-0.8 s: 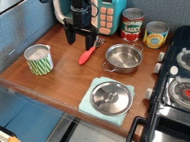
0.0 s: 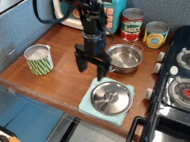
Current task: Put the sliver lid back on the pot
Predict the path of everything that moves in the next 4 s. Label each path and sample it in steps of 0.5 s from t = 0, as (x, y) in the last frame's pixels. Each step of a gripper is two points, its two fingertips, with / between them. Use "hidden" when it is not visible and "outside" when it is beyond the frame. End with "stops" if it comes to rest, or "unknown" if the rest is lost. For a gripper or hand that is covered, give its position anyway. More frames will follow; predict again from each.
silver pot lid: (111, 98) (111, 98) (111, 98) (115, 82) (119, 66) (123, 50) (123, 49) (123, 51) (123, 52)
black robot gripper: (81, 72)/(99, 81) (91, 84)/(107, 92) (100, 97)/(115, 103) (106, 82)/(117, 86) (112, 67)/(120, 70) (118, 52)/(122, 53) (118, 48)/(122, 49) (116, 46)/(122, 48) (115, 45)/(122, 47)

